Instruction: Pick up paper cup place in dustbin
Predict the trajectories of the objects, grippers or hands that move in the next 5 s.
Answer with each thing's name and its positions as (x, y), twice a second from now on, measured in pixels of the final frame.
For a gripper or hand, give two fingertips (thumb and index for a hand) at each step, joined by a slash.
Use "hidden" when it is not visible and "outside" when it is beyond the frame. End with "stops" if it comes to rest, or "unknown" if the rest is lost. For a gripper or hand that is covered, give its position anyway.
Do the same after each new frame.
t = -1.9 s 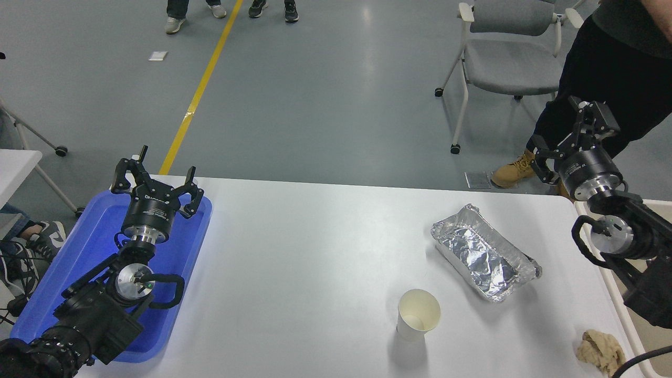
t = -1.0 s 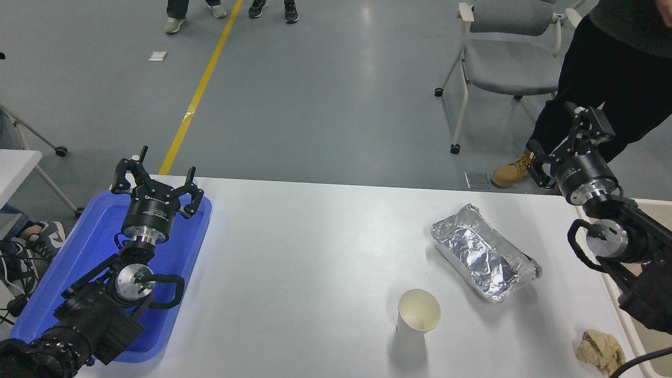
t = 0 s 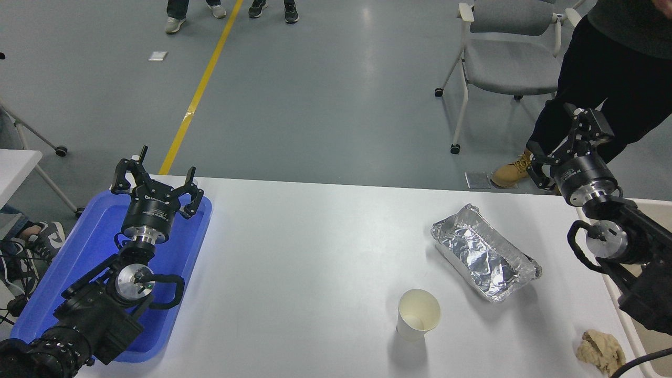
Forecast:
white paper cup: (418, 314) (418, 314) (418, 314) (418, 314) (418, 314) (418, 314) (418, 314) (418, 314) (418, 312) (419, 296) (423, 256)
right gripper: (567, 106)/(530, 144) (587, 113)/(560, 154) (570, 106)/(579, 150) (517, 119)/(532, 126) (465, 174)/(476, 180) (433, 224)/(445, 226) (418, 273)/(431, 268) (415, 301)/(427, 298) (416, 308)/(427, 310) (422, 290)/(432, 296) (432, 247)/(441, 258)

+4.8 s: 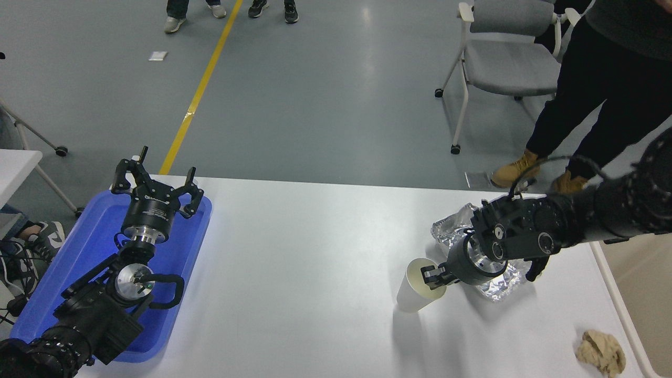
white paper cup: (420, 286) (430, 195) (467, 137) (538, 88) hidden hidden hidden hidden hidden (663, 298) hidden
colourful puzzle cube: hidden hidden hidden hidden hidden hidden hidden hidden (582, 100) (557, 108) (534, 85)
grey wheeled chair: (509, 61) (509, 61) (509, 61) (509, 61) (509, 61) (509, 61) (509, 61) (509, 61) (509, 61) (505, 58) (495, 49)
right gripper: (426, 277)/(436, 287) (444, 187)/(450, 199) (485, 134)/(493, 144) (557, 93)/(565, 102) outside outside outside outside outside outside outside
left hand: outside outside outside outside outside (562, 12)/(552, 18) outside outside (533, 60)/(526, 68) (535, 105)/(529, 114) (528, 80)/(522, 91)
right hand: outside outside outside outside outside (580, 3)/(585, 11) (615, 63)/(622, 70) (621, 99)/(624, 112) (583, 92)/(582, 110) (557, 100)/(561, 116) (538, 75)/(538, 92)

